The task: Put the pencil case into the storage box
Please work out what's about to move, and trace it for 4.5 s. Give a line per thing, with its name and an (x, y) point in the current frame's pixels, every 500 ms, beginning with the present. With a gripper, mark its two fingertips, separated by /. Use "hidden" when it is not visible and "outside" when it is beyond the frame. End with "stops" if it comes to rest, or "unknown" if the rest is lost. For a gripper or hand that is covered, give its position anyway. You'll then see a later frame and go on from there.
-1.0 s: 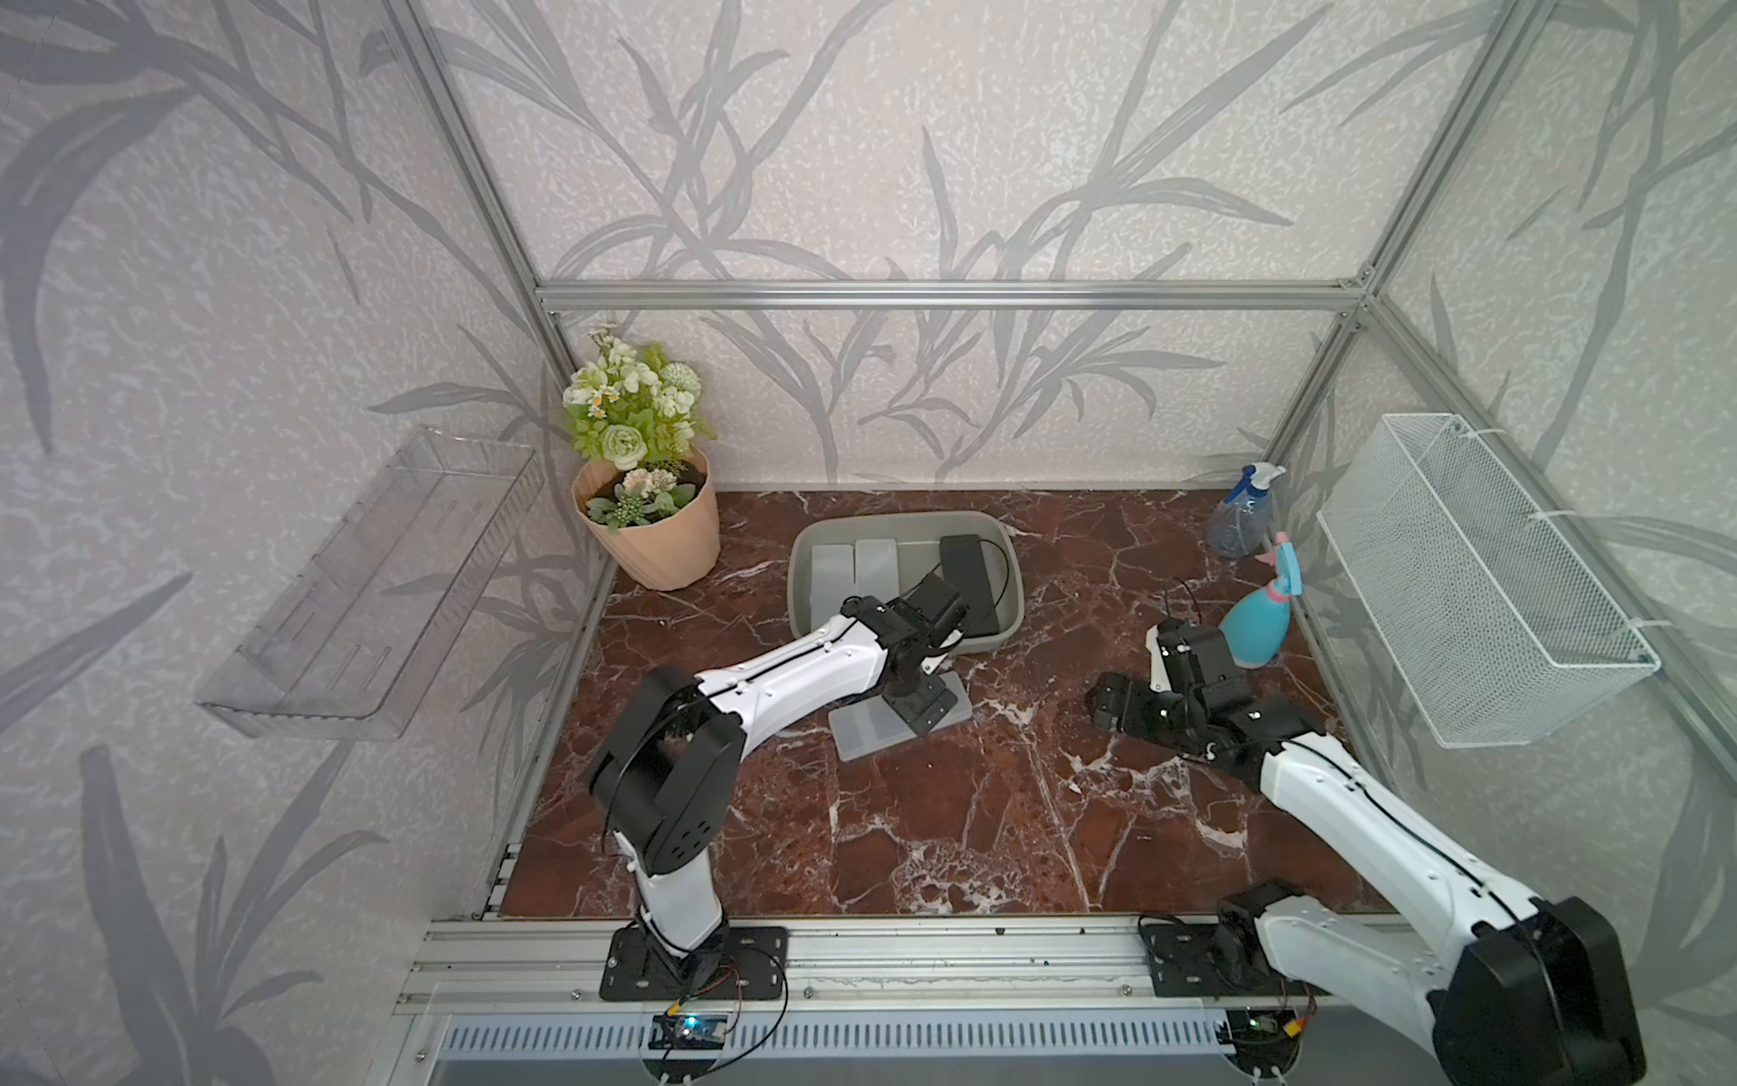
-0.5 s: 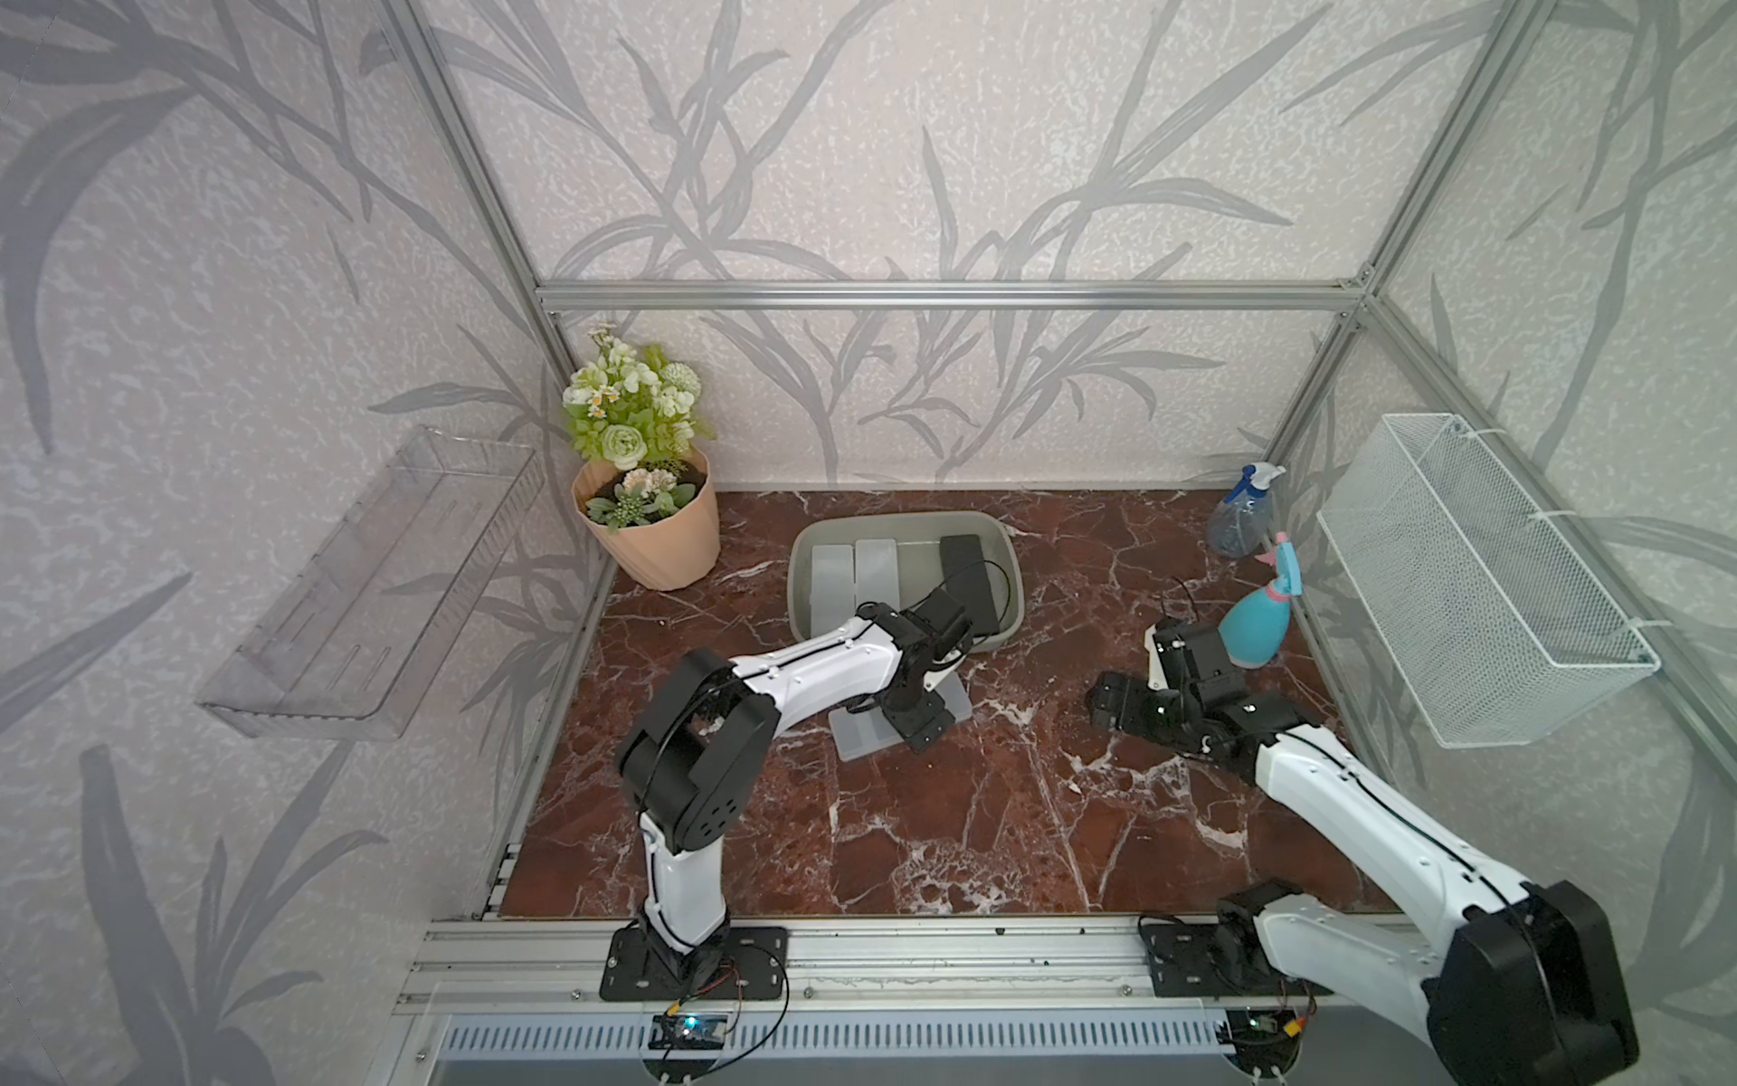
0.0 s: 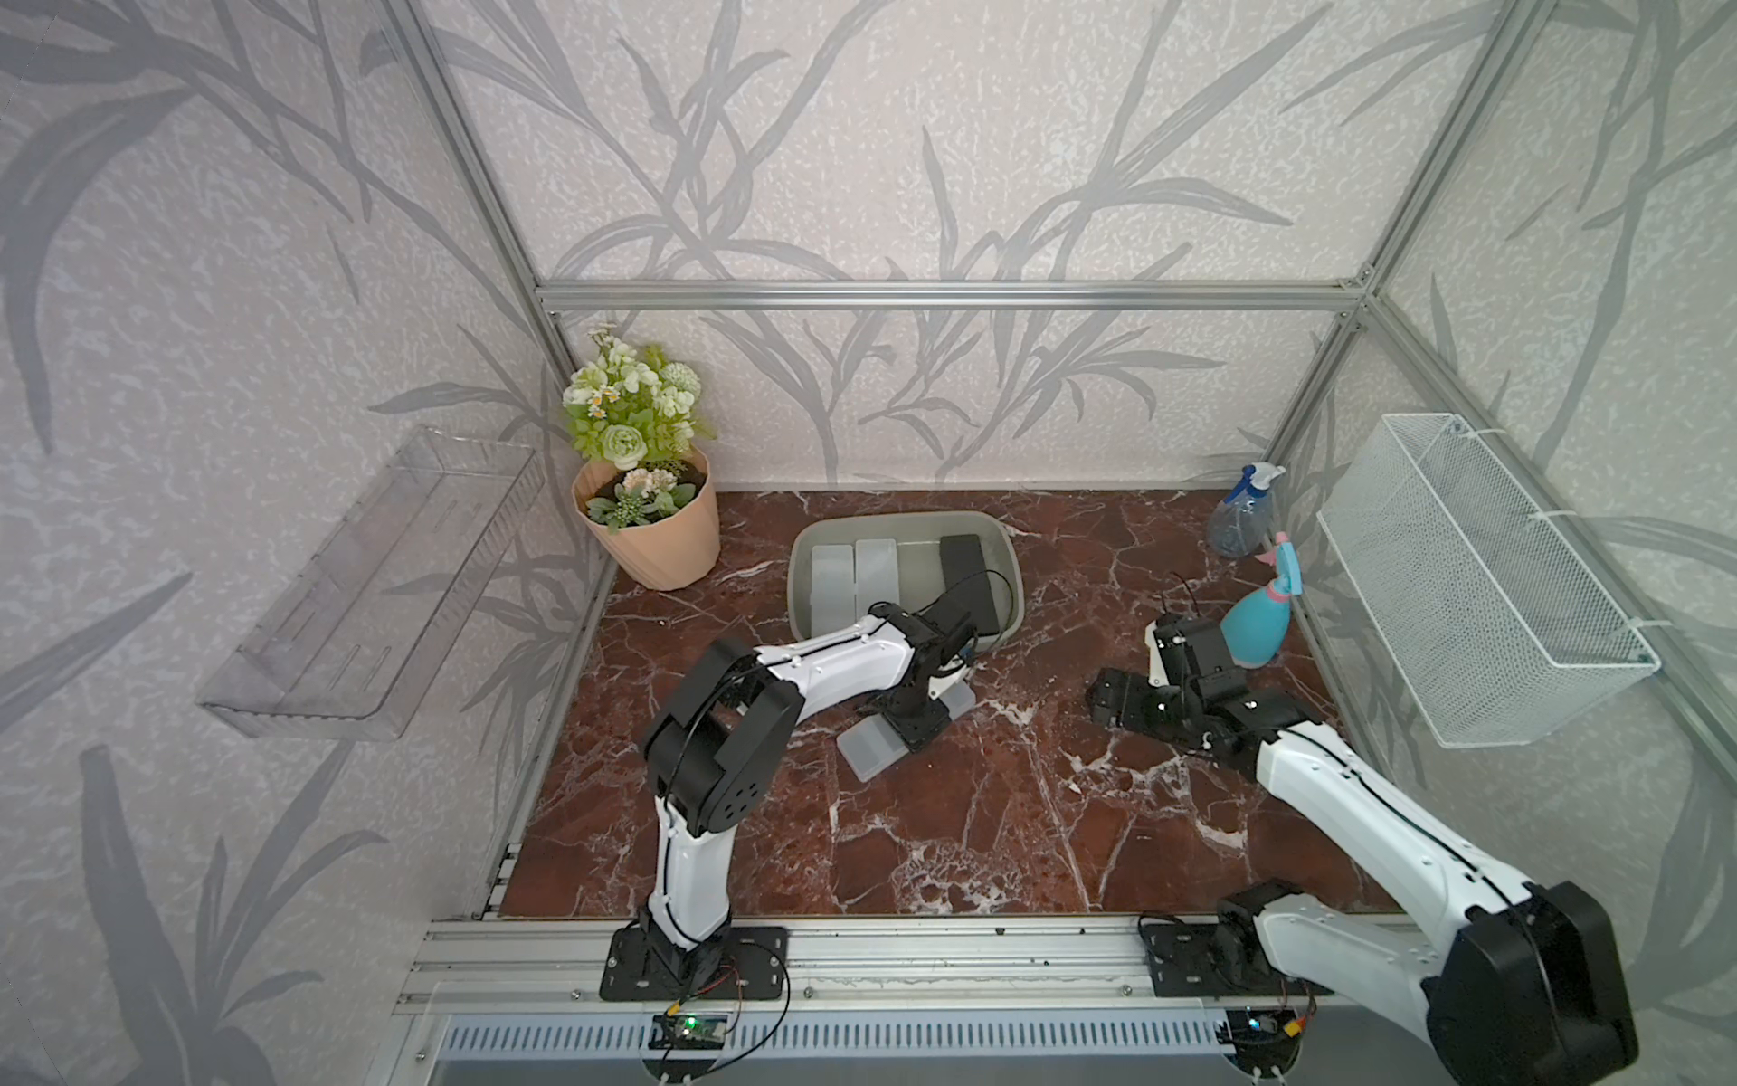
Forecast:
translucent light gray pencil case: (907, 728) (959, 601) (947, 563) (931, 568) (923, 584) stops
robot's left gripper: (892, 709)/(921, 743) (933, 599)/(975, 622) (918, 534)/(959, 531) (919, 555)/(958, 546) (899, 567)/(937, 559) (892, 558)/(948, 550) (838, 441)/(911, 435) (620, 558)/(708, 551) (611, 688)/(681, 655) (653, 654)/(720, 630)
robot's right gripper: (1089, 696)/(1153, 715) (1091, 697)/(1156, 714) (1094, 699)/(1159, 716) (1095, 700)/(1160, 717) (1091, 698)/(1156, 716) (1092, 697)/(1157, 716) (1126, 645)/(1197, 654) (1166, 650)/(1238, 664) (1148, 633)/(1213, 641) (1144, 622)/(1209, 627)

